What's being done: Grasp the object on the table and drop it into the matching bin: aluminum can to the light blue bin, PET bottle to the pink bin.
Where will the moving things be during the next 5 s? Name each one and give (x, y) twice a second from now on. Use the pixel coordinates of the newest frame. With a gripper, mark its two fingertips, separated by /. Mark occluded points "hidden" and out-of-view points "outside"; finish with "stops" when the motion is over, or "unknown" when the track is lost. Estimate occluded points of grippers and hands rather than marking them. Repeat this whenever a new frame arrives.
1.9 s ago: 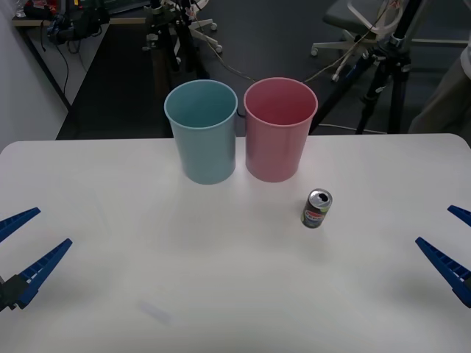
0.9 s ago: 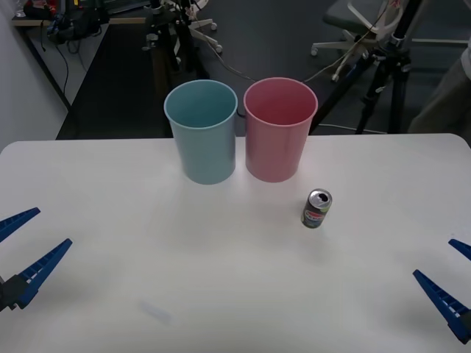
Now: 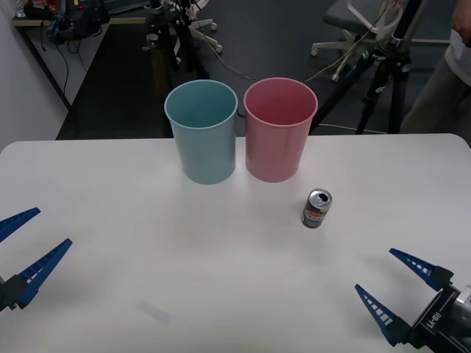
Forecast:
right gripper: (356, 286)/(391, 250) (338, 268)/(373, 237) (320, 250)/(356, 223) (305, 234)/(341, 210) (296, 222)/(332, 200) (290, 215)/(325, 193) (287, 210)/(320, 189) (292, 208)/(317, 192) (296, 206)/(313, 194) (299, 203)/(310, 195) (295, 197)/(307, 190)

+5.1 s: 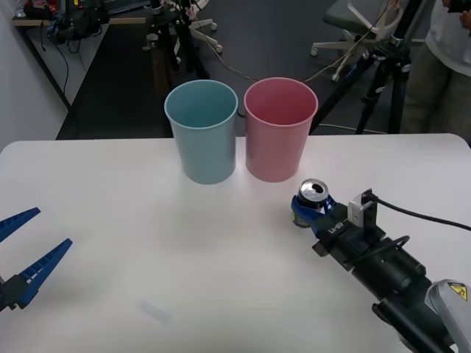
aluminum soda can: (310, 203) (303, 180) (278, 144) (245, 101) (217, 73) (196, 58) (192, 59) (198, 107) hidden hidden hidden
right gripper: (294, 196)/(306, 189) (285, 174)/(298, 166) (259, 137)/(274, 129) (225, 93)/(240, 85) (198, 67)/(212, 59) (178, 52)/(191, 45) (175, 53)/(188, 46) (168, 54)/(196, 41) (162, 56)/(206, 37) (180, 71)/(227, 52) (249, 114)/(290, 85)

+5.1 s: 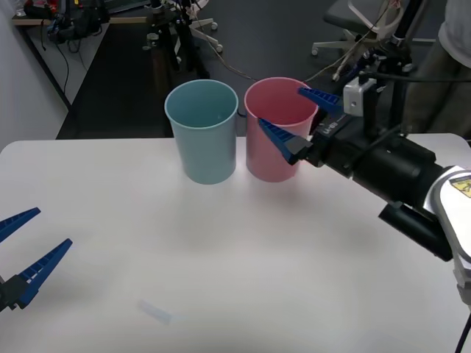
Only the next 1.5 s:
right gripper: (259, 120)/(299, 90) (347, 161)/(383, 128) (392, 195)/(430, 164) (419, 217)/(459, 188)

